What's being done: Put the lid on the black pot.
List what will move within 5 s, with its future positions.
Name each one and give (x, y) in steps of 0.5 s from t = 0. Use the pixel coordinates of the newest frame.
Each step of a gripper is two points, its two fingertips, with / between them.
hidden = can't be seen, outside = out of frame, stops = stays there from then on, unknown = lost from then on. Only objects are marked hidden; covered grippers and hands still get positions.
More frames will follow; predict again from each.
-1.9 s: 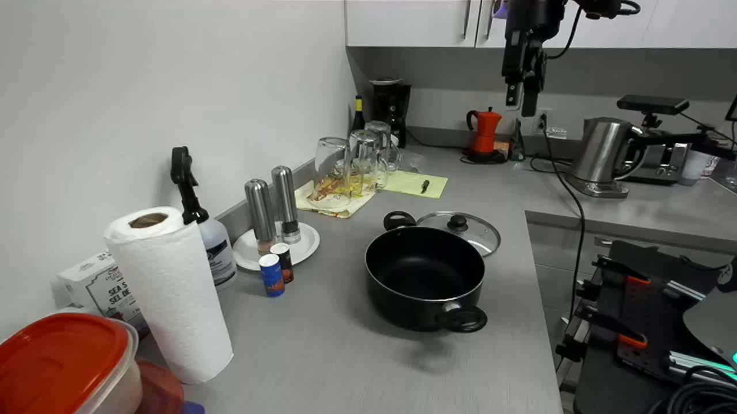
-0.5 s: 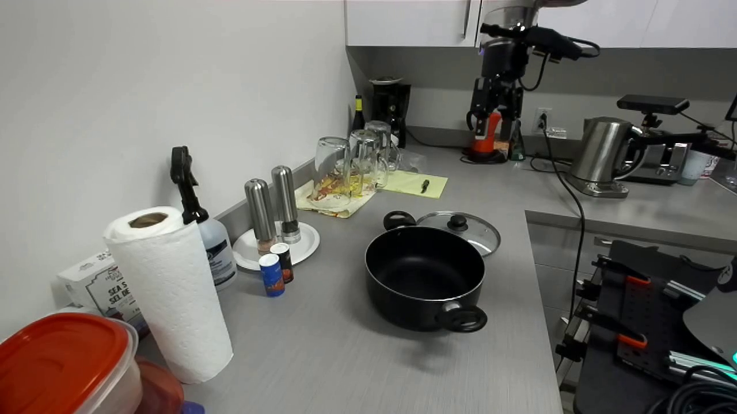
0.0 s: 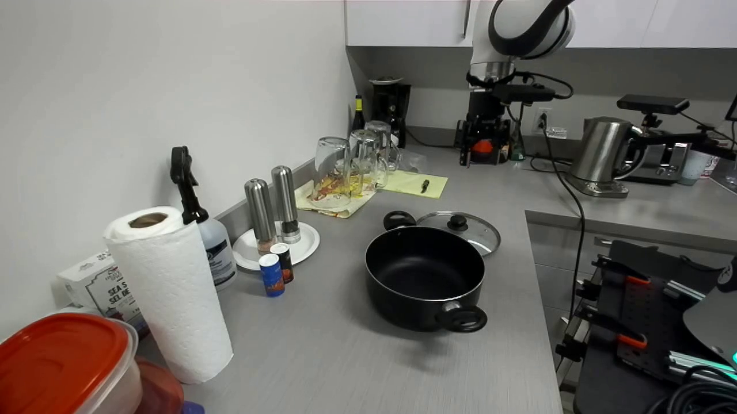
glass lid with black knob: (457, 233) (457, 233) (457, 233) (457, 233) (457, 233) (457, 233) (455, 233) (453, 226) (452, 203) (452, 178) (445, 172)
gripper: (493, 164)/(466, 168) (486, 183)/(457, 187) (478, 199)/(450, 203) (475, 206)/(447, 210) (471, 213)/(443, 216) (469, 219)/(443, 222) (461, 221)/(447, 222) (461, 219)/(446, 220) (461, 190)/(446, 190) (461, 162)/(447, 163) (452, 155)/(438, 158)

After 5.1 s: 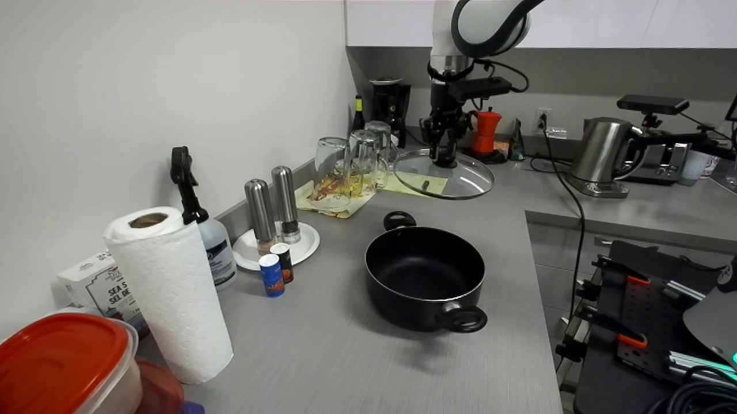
glass lid with black knob: (443, 173) (434, 192) (434, 216) (430, 232) (427, 249) (426, 255) (425, 260) stops
gripper: (450, 156)/(436, 160) (438, 172)/(425, 177) (435, 194)/(423, 202) (430, 210)/(419, 219) (427, 226)/(416, 236) (423, 231)/(414, 242) (424, 234)/(415, 246) (424, 234)/(415, 246) (422, 236)/(412, 247) (422, 236)/(413, 248) (425, 230)/(410, 249)

